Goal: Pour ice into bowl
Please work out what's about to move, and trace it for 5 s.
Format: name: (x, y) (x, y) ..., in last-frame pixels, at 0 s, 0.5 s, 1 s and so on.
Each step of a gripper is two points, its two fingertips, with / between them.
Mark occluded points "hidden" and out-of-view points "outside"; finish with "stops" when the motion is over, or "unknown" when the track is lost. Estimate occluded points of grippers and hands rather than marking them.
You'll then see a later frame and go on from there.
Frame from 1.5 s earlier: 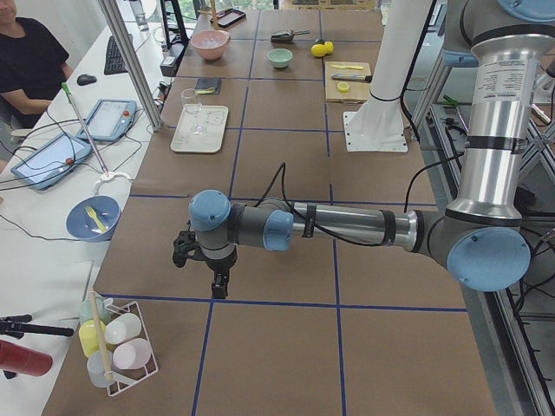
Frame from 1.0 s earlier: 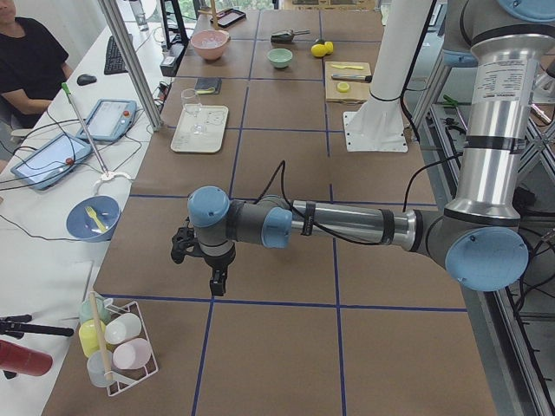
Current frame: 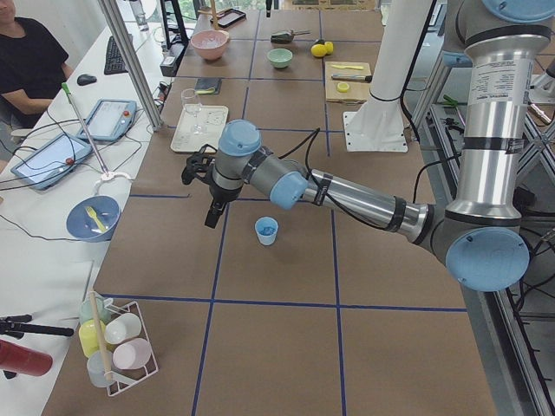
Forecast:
green bowl: (279, 58) (279, 58) (279, 58) (278, 58) (277, 57) (277, 57) (269, 69) (263, 86) (262, 112) (261, 138) (267, 149)
robot's left gripper: (211, 226)/(223, 201) (233, 213)/(242, 189) (246, 208)/(253, 184) (255, 202)/(261, 179) (260, 209)/(266, 186) (275, 218)/(279, 194) (291, 224)/(291, 201) (287, 232)/(287, 211) (281, 238)/(281, 218) (277, 239)/(277, 220) (275, 242)/(275, 223)
robot's right gripper: (271, 19)/(271, 14) (275, 41)/(275, 36) (280, 54)/(281, 49) (284, 58)/(285, 55) (284, 56)/(284, 56) (279, 56)/(279, 56) (268, 65)/(269, 65) (273, 87)/(273, 87) (275, 113)/(275, 113) (267, 134)/(267, 134) (273, 142)/(273, 142)

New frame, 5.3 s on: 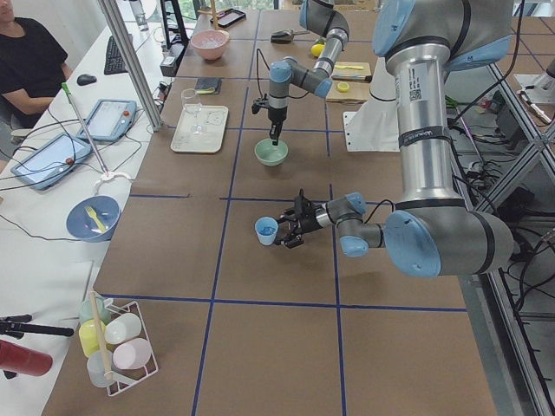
light blue cup: (266, 231) (266, 231) (266, 231) (263, 229) (260, 226) (257, 219) (256, 199) (254, 179) (254, 167) (256, 162) (258, 157)
robot's left gripper: (275, 243)/(275, 224) (275, 243)/(275, 224) (272, 244)/(272, 225) (264, 241)/(264, 221) (259, 244)/(259, 225) (252, 231)/(253, 216) (249, 205)/(252, 192) (246, 178)/(251, 166) (245, 169)/(249, 158) (246, 162)/(250, 157) (251, 155)/(255, 157)
robot's right gripper: (277, 145)/(277, 145) (281, 147)/(281, 147) (280, 150)/(284, 141) (279, 147)/(285, 137) (267, 135)/(274, 125) (264, 111)/(270, 103) (263, 100)/(269, 92) (266, 89)/(272, 82) (269, 85)/(275, 78) stops

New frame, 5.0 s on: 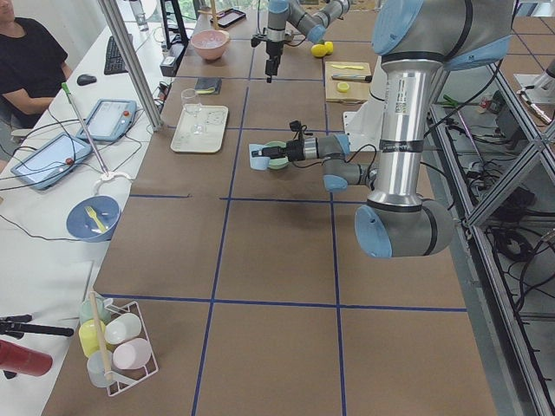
light blue cup: (258, 157) (261, 154) (263, 152) (265, 150) (266, 148) (267, 147) (268, 146) (270, 148) (271, 150) (273, 153) (276, 170)
robot's left gripper: (252, 155)/(256, 157) (254, 150)/(258, 158) (257, 145)/(260, 156) (258, 140)/(260, 154) (259, 138)/(260, 154) (260, 138)/(261, 154) (261, 135)/(262, 151) (265, 134)/(266, 149) (266, 135)/(268, 150) (266, 143)/(269, 158) (267, 162)/(273, 174)

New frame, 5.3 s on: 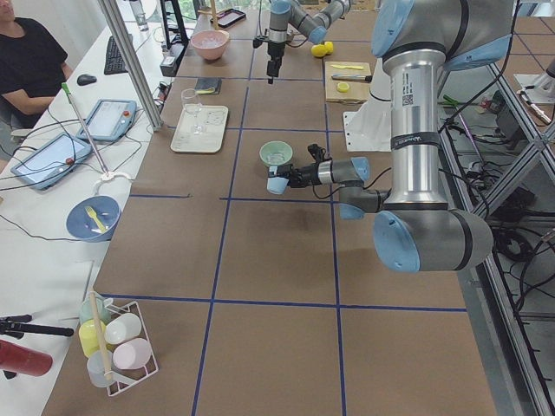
light blue cup: (277, 180) (280, 188) (276, 197) (271, 205) (266, 214) (263, 223) (264, 227) (265, 230) stops
robot's left gripper: (268, 174)/(276, 182) (270, 188)/(278, 187) (270, 201)/(277, 192) (262, 212)/(266, 200) (259, 225)/(261, 211) (257, 233)/(258, 218) (257, 236)/(259, 217) (257, 237)/(260, 216) (256, 236)/(259, 215) (251, 230)/(255, 210) (243, 224)/(248, 204)
robot's right gripper: (272, 85)/(278, 79) (276, 89)/(281, 83) (281, 96)/(287, 90) (287, 108)/(292, 102) (295, 118)/(300, 111) (293, 129)/(298, 122) (284, 136)/(290, 129) (277, 145)/(283, 136) (276, 149)/(282, 140) (277, 151)/(281, 144) (278, 148)/(279, 147)

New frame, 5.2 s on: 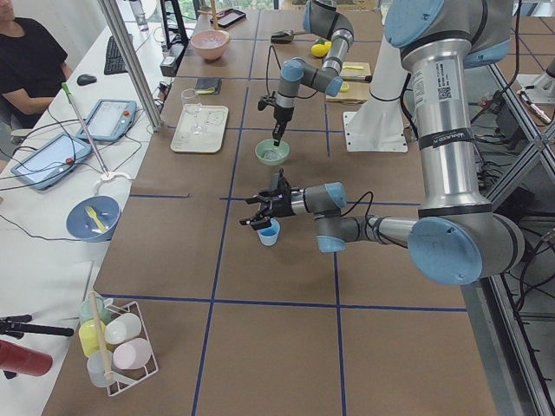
green bowl: (272, 153) (268, 130) (264, 107) (260, 84) (267, 72) (276, 61) (279, 57) stops
robot's left gripper: (240, 221)/(246, 202) (220, 221)/(230, 204) (198, 221)/(212, 207) (175, 231)/(196, 220) (176, 252)/(198, 240) (181, 262)/(205, 248) (186, 266)/(208, 251) (189, 267)/(211, 251) (188, 267)/(211, 249) (198, 282)/(220, 259) (220, 308)/(234, 279)
robot's right gripper: (277, 145)/(278, 145) (275, 126)/(275, 125) (269, 97)/(270, 97) (264, 80)/(264, 79) (271, 63)/(271, 62) (281, 54)/(281, 53) (282, 55)/(283, 54) (278, 46)/(281, 40) (275, 29)/(276, 22) (279, 13)/(278, 6) (284, 11)/(283, 5)

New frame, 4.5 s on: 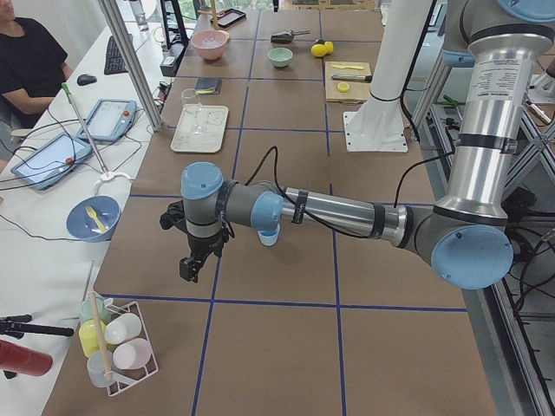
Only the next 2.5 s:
robot's left gripper: (196, 281)/(218, 258) (218, 306)/(234, 278) (228, 305)/(238, 275) (229, 299)/(239, 269) stops

